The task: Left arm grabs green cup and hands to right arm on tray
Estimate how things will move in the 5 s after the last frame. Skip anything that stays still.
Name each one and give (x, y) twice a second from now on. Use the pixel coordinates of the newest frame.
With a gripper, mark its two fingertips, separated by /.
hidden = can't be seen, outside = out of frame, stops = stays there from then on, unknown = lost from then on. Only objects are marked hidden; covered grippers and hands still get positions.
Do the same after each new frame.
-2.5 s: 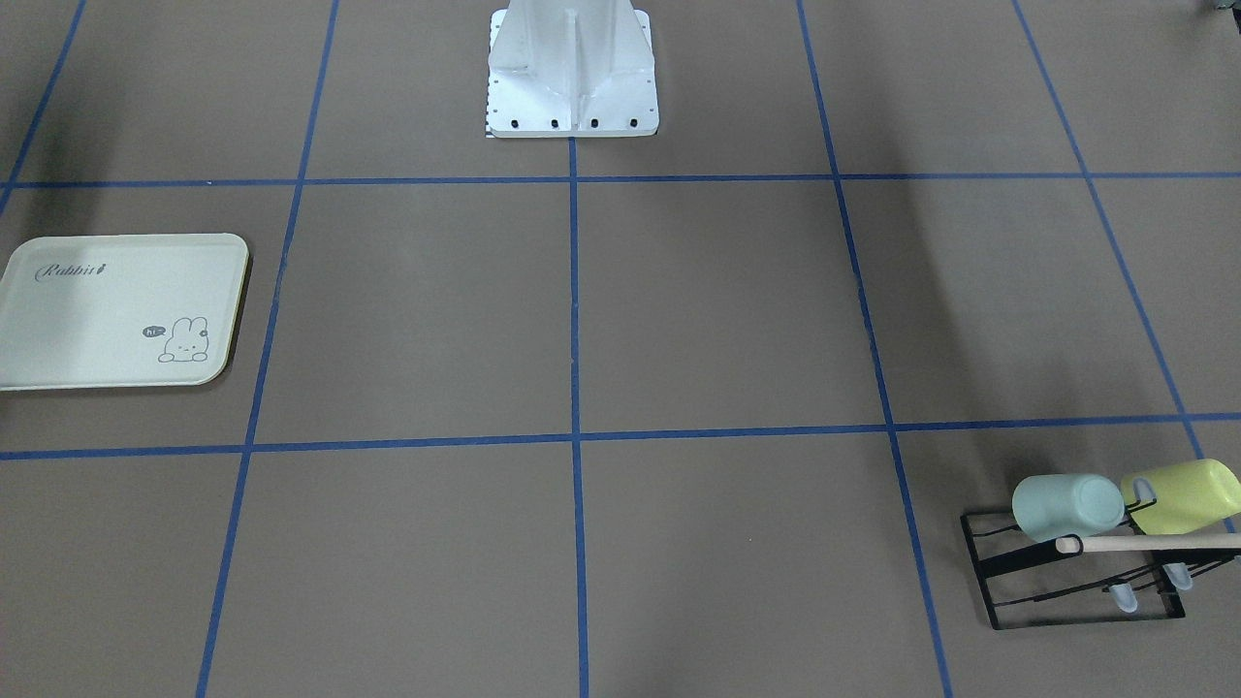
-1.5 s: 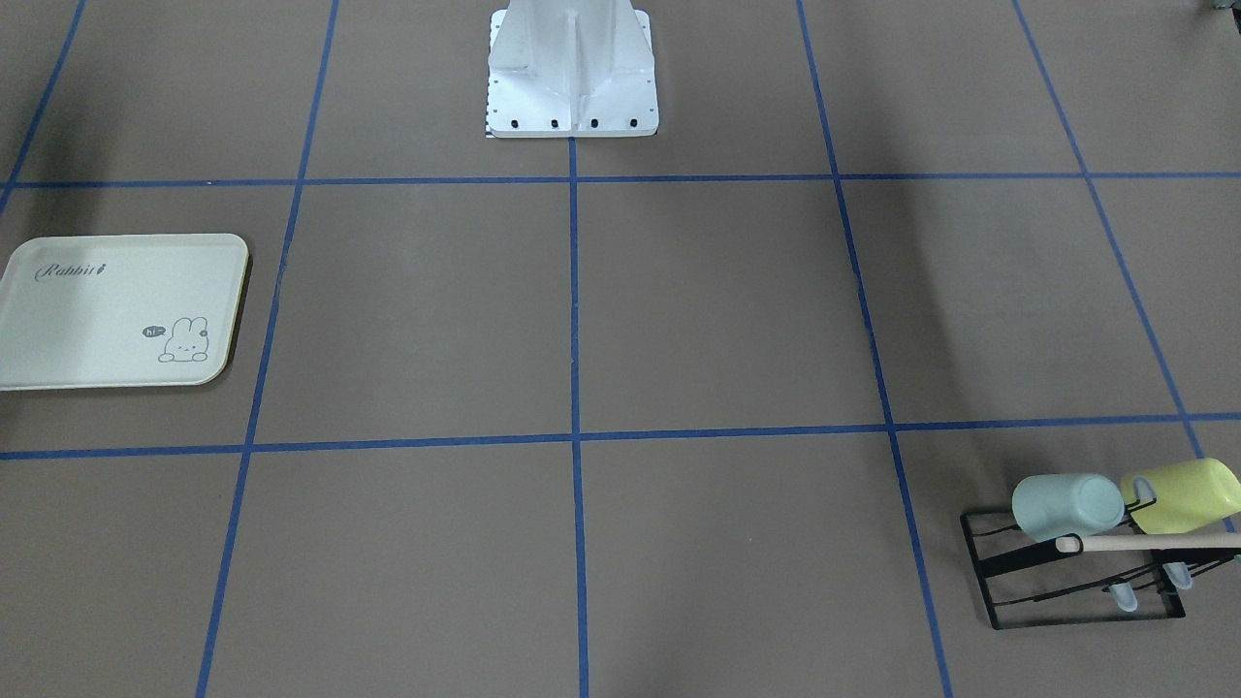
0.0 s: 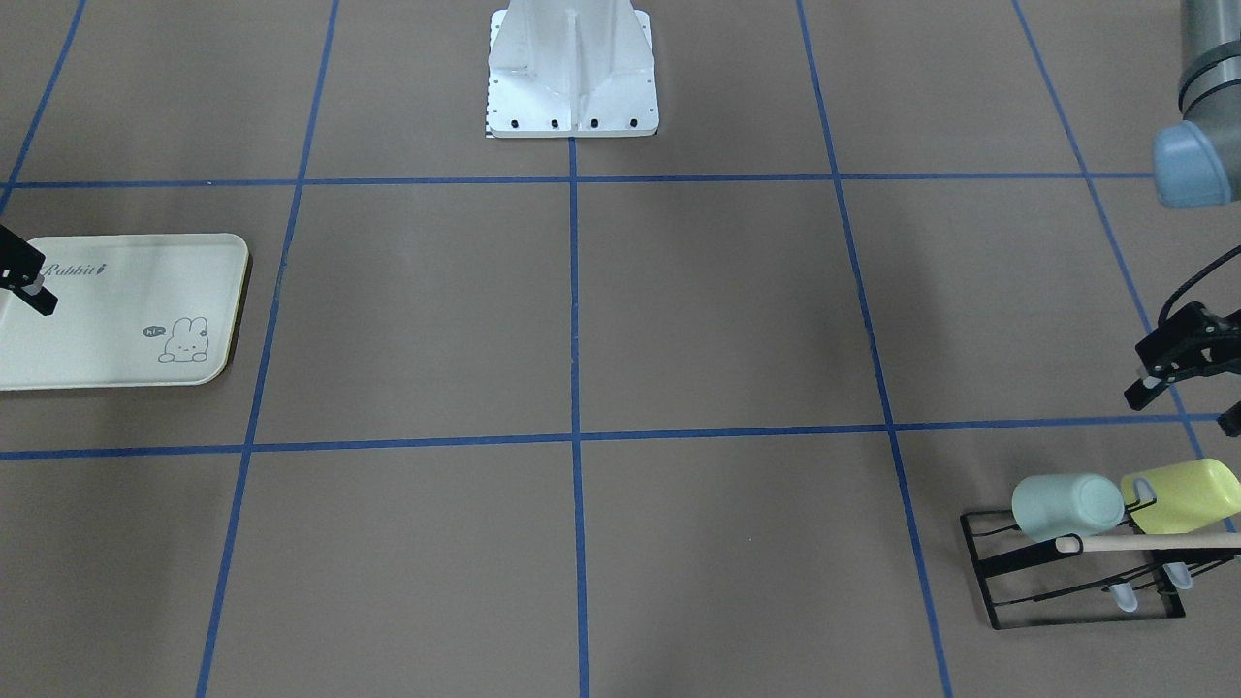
pale green cup: (1067, 506) (1067, 506) (1067, 506) (1066, 507) (1065, 508) (1073, 503) (1088, 496) (1103, 488) (1048, 443) (980, 393) (907, 338)
robot's left gripper: (1224, 428)/(1137, 403) (1135, 478)/(1053, 458) (1115, 499)/(1035, 479) (1113, 511)/(1033, 490) (1121, 522)/(1040, 500) (1121, 523)/(1042, 501) (1112, 524)/(1055, 507) (1141, 511)/(1079, 493) (1145, 421)/(1079, 402) (1104, 377)/(1039, 361) (949, 351)/(894, 333)
robot's right gripper: (52, 311)/outside (56, 311)/outside (56, 311)/outside (57, 311)/outside (57, 311)/outside (57, 311)/outside (57, 311)/outside (56, 311)/outside (63, 310)/outside (152, 295)/(81, 315) (253, 254)/(201, 291)

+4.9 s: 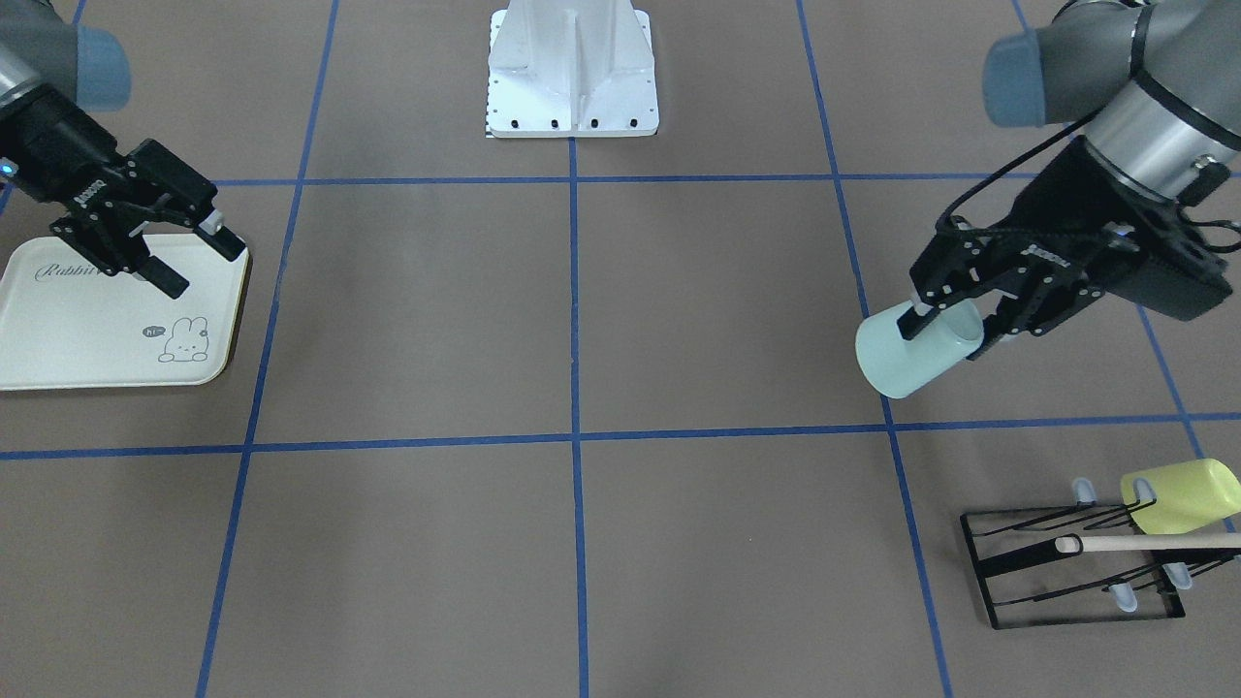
pale green cup: (919, 347) (803, 253) (687, 159) (613, 72) (591, 25) hidden hidden hidden hidden hidden (540, 7)
robot's left gripper: (967, 356)/(910, 338) (807, 281)/(758, 253) (707, 188)/(664, 144) (646, 100)/(608, 38) (620, 40)/outside (601, 9)/outside outside outside outside outside outside
robot's right gripper: (239, 257)/(186, 293) (339, 172)/(311, 236) (406, 35)/(406, 134) outside/(490, 40) outside/(506, 13) outside outside outside outside outside outside

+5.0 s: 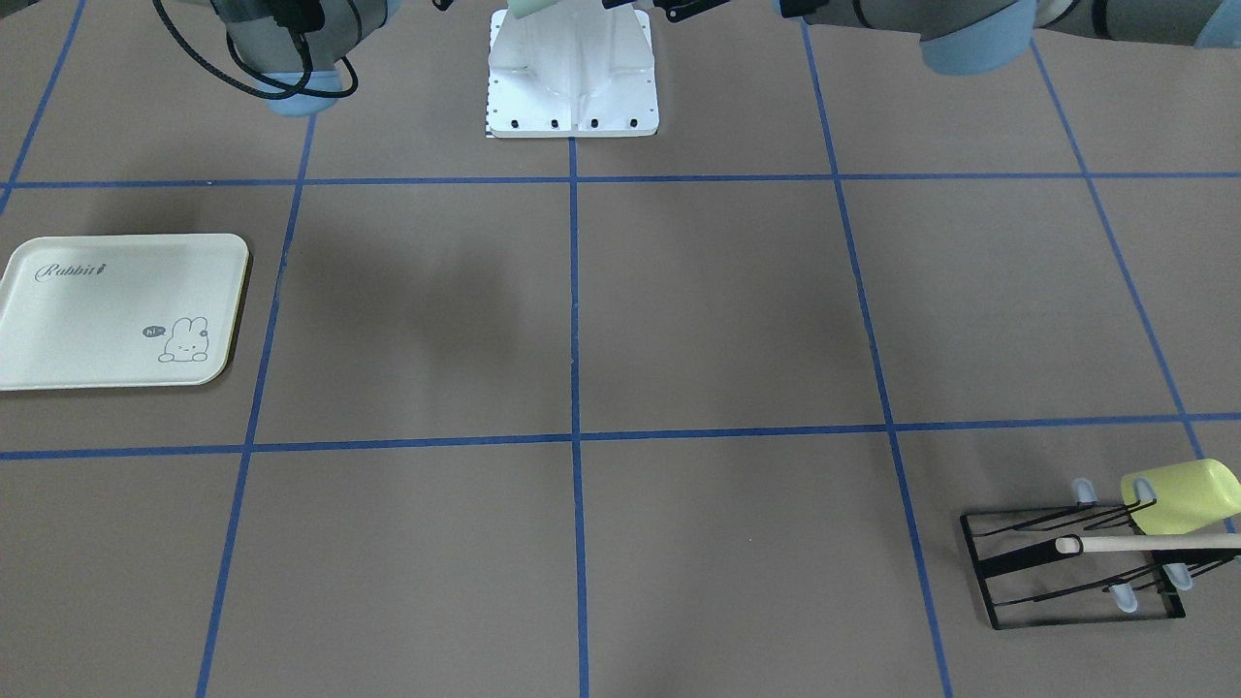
pale green cup: (547, 0) (481, 70) (415, 141) (304, 236) (154, 278) (85, 309) (43, 306) (9, 293) (9, 295) (21, 298) (56, 293)
robot's left gripper: outside (602, 1)/outside (606, 20)/outside (639, 113)/(588, 38) (737, 230)/(676, 184) (882, 309)/(812, 280) (1070, 340)/(990, 313) (1170, 300)/(1091, 286) outside/(1205, 245) outside outside
robot's right gripper: outside outside (398, 91)/(398, 97) (307, 218)/(305, 222) (155, 268)/(153, 270) (99, 306)/(96, 307) (56, 318)/(51, 319) (8, 292)/(3, 292) (4, 292)/outside (36, 299)/(31, 299) (78, 297)/(73, 296)

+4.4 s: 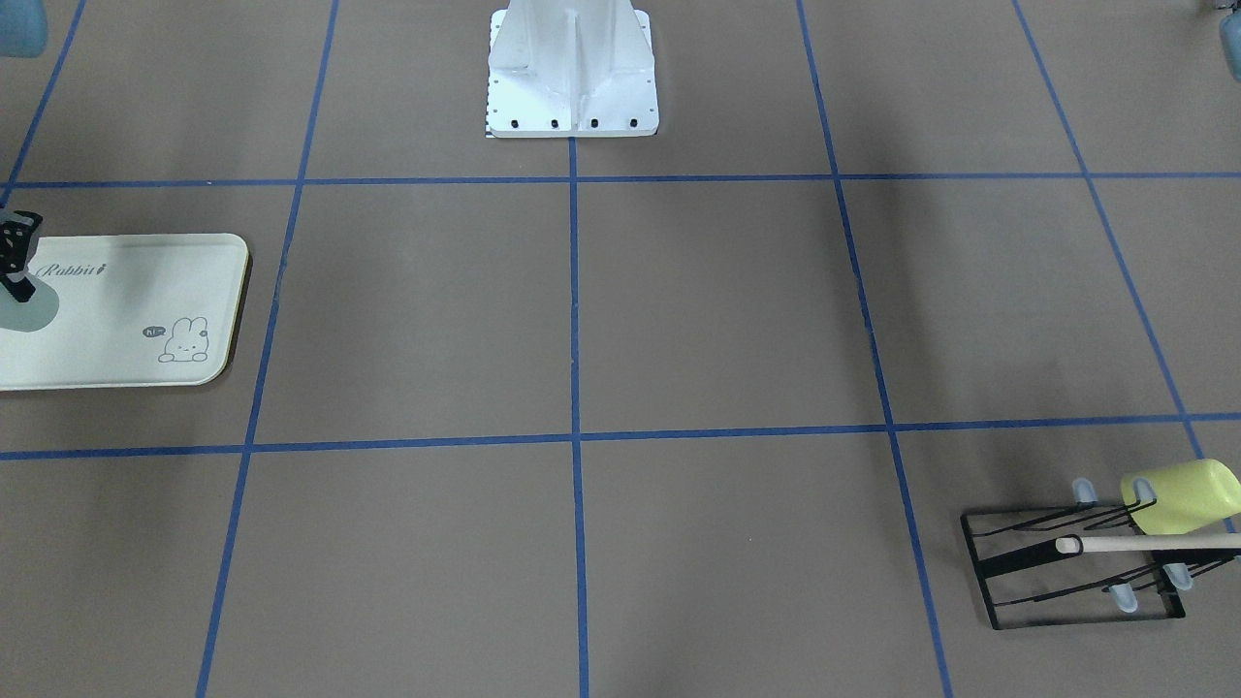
pale green cup: (14, 299) (49, 294) (70, 292) (84, 292) (95, 291) stops
robot's right gripper: (29, 299)/(24, 300) (65, 297)/(60, 297) (108, 296)/(104, 295) (131, 296)/(87, 292) (92, 283)/(8, 283) outside outside outside outside outside outside

